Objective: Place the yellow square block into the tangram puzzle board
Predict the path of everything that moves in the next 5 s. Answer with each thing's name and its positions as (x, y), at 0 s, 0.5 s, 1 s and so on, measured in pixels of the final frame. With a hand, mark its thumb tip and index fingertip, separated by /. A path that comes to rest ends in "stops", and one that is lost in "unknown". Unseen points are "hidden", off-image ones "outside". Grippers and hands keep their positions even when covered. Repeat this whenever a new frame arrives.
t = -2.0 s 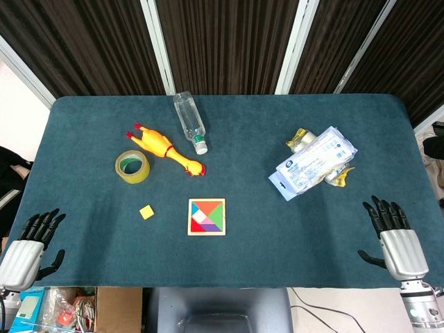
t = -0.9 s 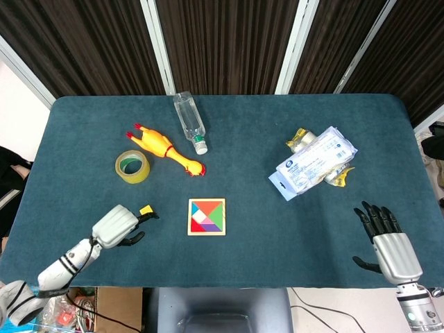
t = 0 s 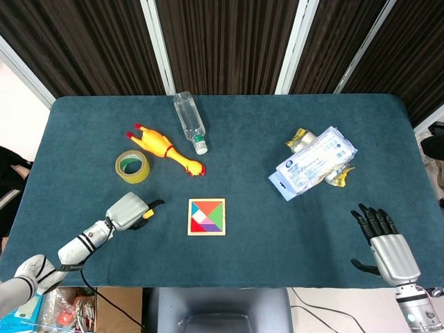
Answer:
yellow square block: (146, 212) (146, 212) (146, 212) (146, 212) (146, 213) (151, 213) (168, 217) (184, 220) (197, 217) (204, 215) (203, 215)
left robot hand: (147, 221)/(164, 203) (144, 219)/(158, 204) (144, 219)/(156, 206) (144, 219)/(154, 208) (143, 219)/(153, 208) (148, 220)/(158, 208) (164, 224)/(175, 211) (180, 227)/(190, 213) (193, 225)/(202, 211) (202, 223)/(210, 210) (201, 223)/(208, 209)
right robot hand: (351, 260)/(351, 212) (352, 260)/(352, 211) (352, 260)/(352, 211) (352, 260)/(352, 211) (351, 261)/(350, 212) (349, 262)/(348, 213) (348, 266)/(344, 216) (347, 267)/(343, 218) (348, 268)/(344, 218) (349, 267)/(347, 218) (351, 267)/(349, 217)

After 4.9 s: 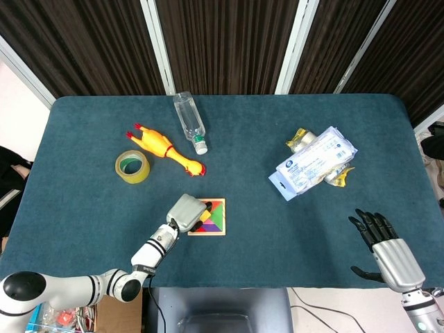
left robot hand: (201, 223)/(209, 210) (198, 222)/(206, 209) (198, 224)/(207, 210) (197, 223)/(206, 210) (197, 223)/(206, 210) (196, 223)/(205, 210) (198, 224)/(206, 212) (197, 224)/(206, 211) (198, 227)/(211, 210) (199, 234)/(211, 218) (199, 236)/(210, 220)

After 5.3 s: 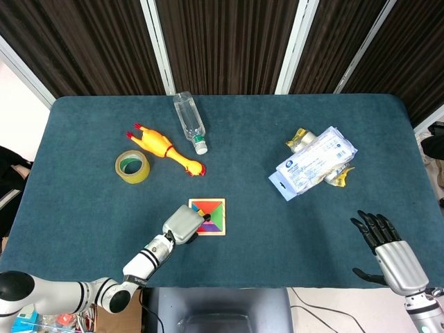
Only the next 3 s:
left robot hand: (197, 234)/(209, 219) (196, 233)/(207, 217) (196, 234)/(207, 218) (196, 235)/(208, 221) (195, 234)/(206, 219) (196, 233)/(208, 217) (159, 238)/(171, 205)

